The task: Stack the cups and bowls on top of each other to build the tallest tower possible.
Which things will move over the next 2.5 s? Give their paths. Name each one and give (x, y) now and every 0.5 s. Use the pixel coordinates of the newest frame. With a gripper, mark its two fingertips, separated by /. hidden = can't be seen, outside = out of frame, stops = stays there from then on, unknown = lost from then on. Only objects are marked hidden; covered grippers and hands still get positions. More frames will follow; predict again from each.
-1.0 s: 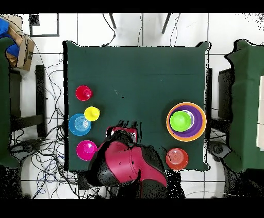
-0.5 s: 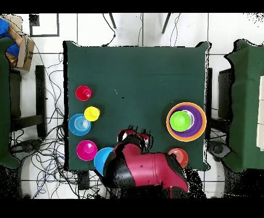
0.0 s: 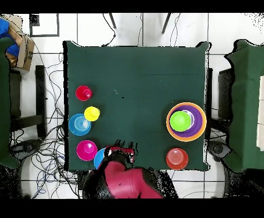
gripper: (120, 141)/(129, 142) (111, 151)/(120, 151) (116, 149)/(124, 150) (121, 148)/(129, 149) (124, 152)/(132, 153) (124, 153)/(132, 154)

